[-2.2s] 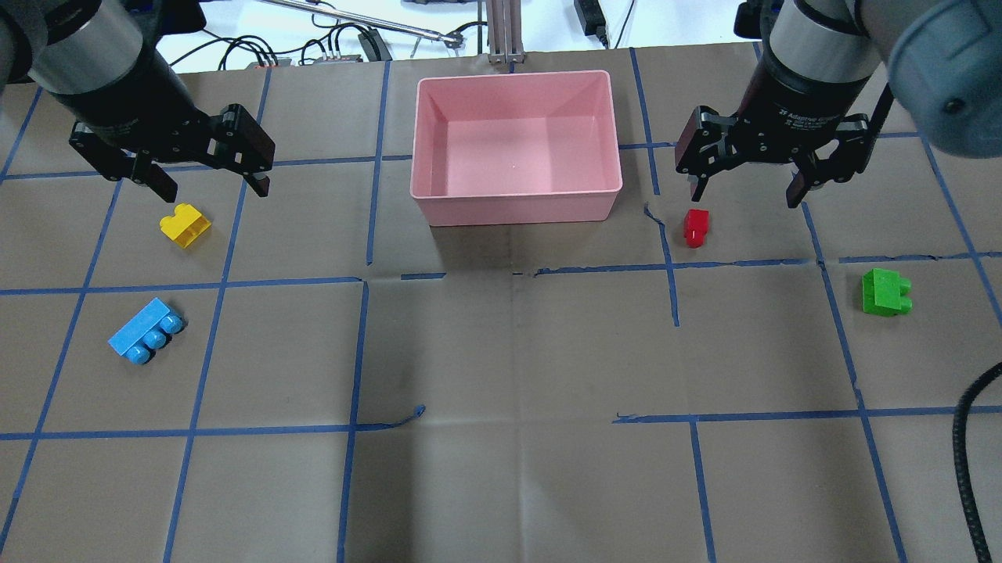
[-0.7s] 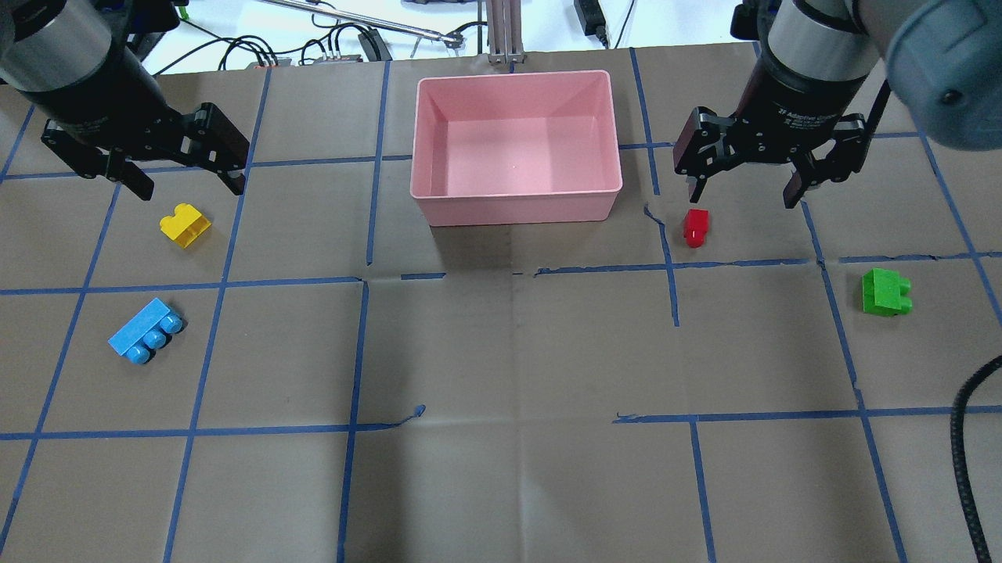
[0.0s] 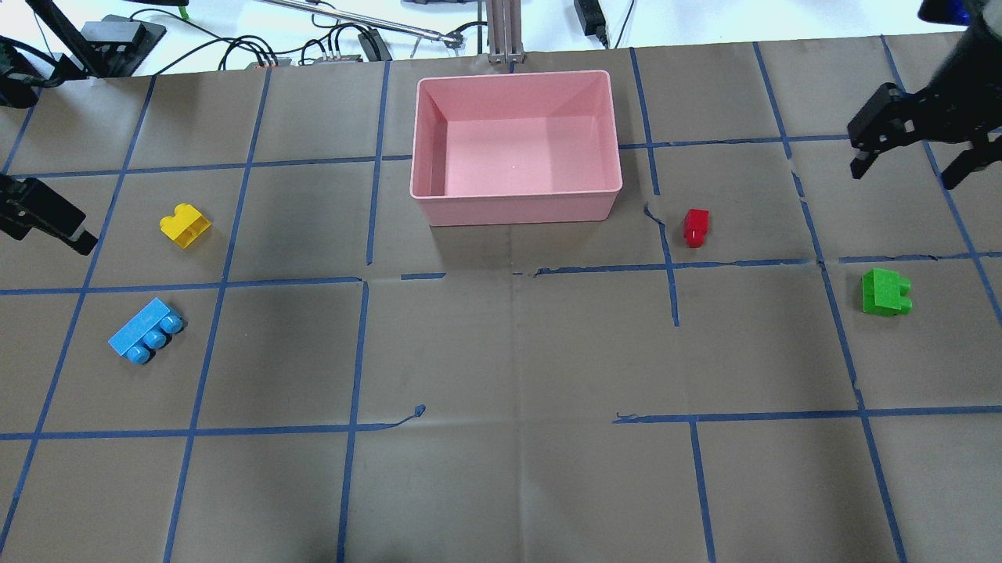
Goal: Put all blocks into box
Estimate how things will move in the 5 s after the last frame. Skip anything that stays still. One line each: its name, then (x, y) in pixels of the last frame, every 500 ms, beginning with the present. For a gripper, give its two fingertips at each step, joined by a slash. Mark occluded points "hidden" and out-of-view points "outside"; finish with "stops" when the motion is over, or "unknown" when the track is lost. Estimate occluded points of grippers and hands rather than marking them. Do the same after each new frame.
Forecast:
blue three-stud block: (146, 332) (146, 332) (146, 332) (146, 332) (146, 332) (146, 332) (143, 329) (149, 304) (182, 240) (215, 177) (325, 143)
green block: (886, 292) (886, 292) (886, 292) (886, 292) (886, 292) (887, 293) (888, 292) (898, 272) (925, 221) (952, 170) (891, 156)
robot's left gripper: (31, 237)/(91, 251) (55, 267)/(91, 293) (101, 290)/(130, 320) (135, 310)/(163, 342) (143, 311)/(168, 347) (149, 311)/(169, 348) (155, 316)/(167, 344) (146, 306)/(158, 335) (149, 268)/(164, 297) (218, 171)/(241, 198) (332, 98)/(362, 121)
robot's right gripper: (861, 175)/(945, 186) (923, 189)/(997, 207) (884, 228)/(948, 248) (868, 268)/(930, 279) (861, 281)/(921, 289) (857, 289)/(914, 297) (863, 293)/(903, 299) (877, 277)/(918, 282) (924, 220)/(970, 226) (923, 174)/(974, 179) (839, 152)/(889, 155)

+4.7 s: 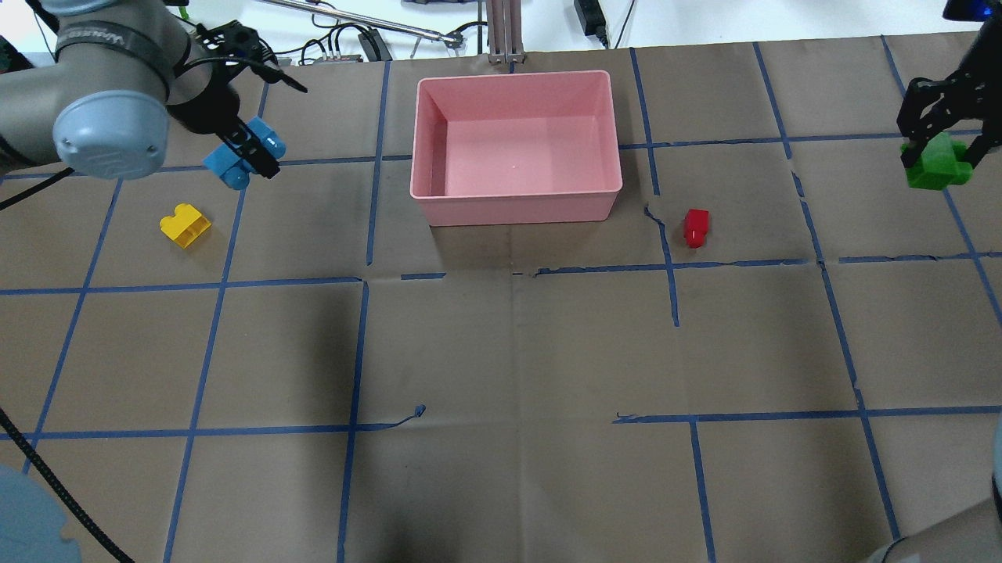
blue three-stud block: (244, 153) (365, 137) (453, 137) (475, 167) (482, 177) stops
green block: (938, 161) (867, 154) (820, 149) (819, 150) (775, 140) (651, 130) (572, 130) (567, 142) stops
robot's left gripper: (252, 141)/(278, 167) (371, 89)/(401, 110) (457, 128)/(485, 150) (448, 125)/(488, 154) (348, 123)/(392, 149) (212, 129)/(261, 150) (143, 175)/(185, 196) (129, 205)/(169, 221) (146, 204)/(181, 225) (159, 213)/(192, 238) (163, 210)/(196, 235)
robot's right gripper: (904, 164)/(956, 167) (811, 151)/(861, 155) (792, 153)/(841, 158) (791, 154)/(840, 158) (767, 146)/(816, 149) (626, 131)/(669, 134) (546, 135)/(583, 138) (532, 115)/(578, 120) (563, 99)/(623, 102) (654, 132)/(719, 134) (687, 188)/(748, 195)

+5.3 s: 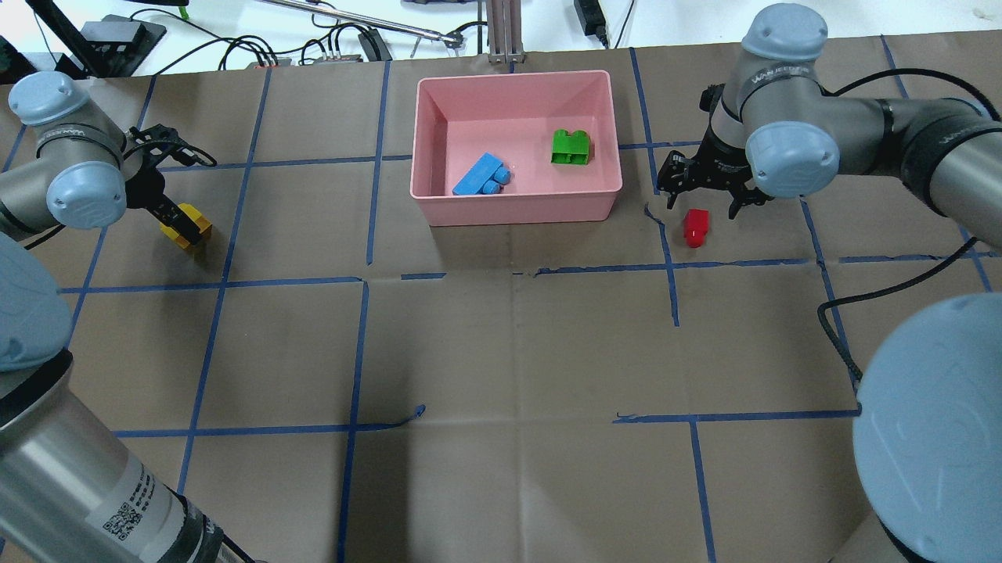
yellow block: (185, 225) (185, 222) (204, 204) (279, 159) (379, 118) (443, 127) (447, 161) stops
small red block: (697, 227) (697, 227) (697, 227) (696, 227) (695, 222) (705, 191) (717, 147) (711, 124) (621, 111) (564, 127) (542, 164)
robot's left gripper: (167, 216)/(197, 238) (171, 219)/(192, 234) (188, 205)/(212, 220) (260, 159)/(290, 170) (365, 111)/(398, 117) (438, 127)/(472, 131) (425, 139)/(478, 145) (335, 147)/(397, 148) (279, 147)/(352, 146) (265, 140)/(342, 139) (258, 149)/(336, 148)
robot's right gripper: (670, 208)/(725, 218) (665, 225)/(718, 236) (665, 233)/(715, 244) (672, 236)/(704, 243) (678, 235)/(698, 239) (686, 203)/(706, 207) (704, 156)/(727, 160) (688, 132)/(711, 136) (583, 118)/(605, 120) (540, 143)/(561, 144) (528, 142)/(574, 144)

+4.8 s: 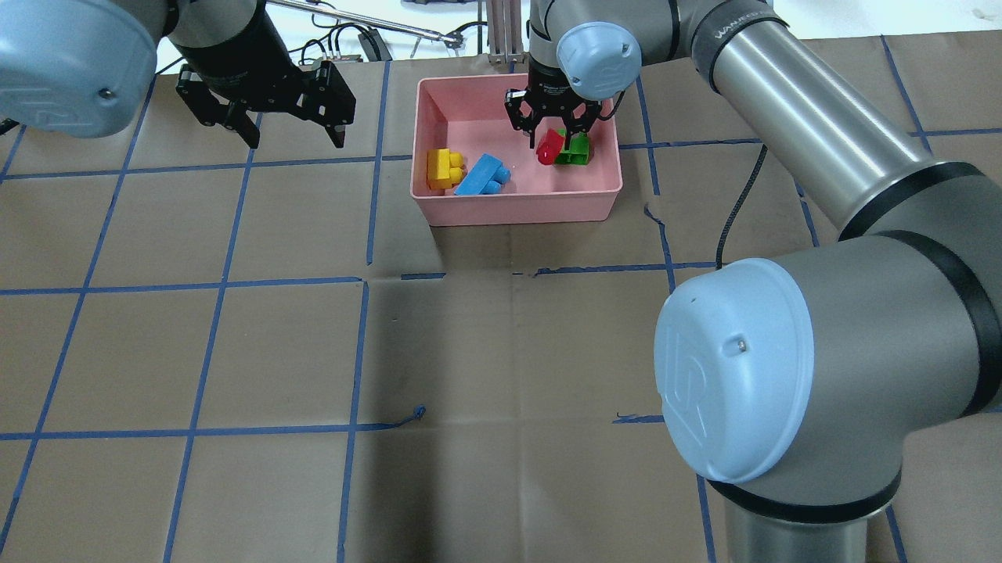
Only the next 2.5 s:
small red block: (549, 147) (526, 199) stops
robot's left gripper: (260, 143)/(338, 142) (255, 167)/(334, 166) (250, 171)/(330, 170) stops
robot's right gripper: (533, 145)/(566, 147) (532, 134)/(587, 136) (601, 120)/(665, 121) (673, 172)/(751, 174) (695, 187)/(780, 189) (699, 188)/(785, 189)

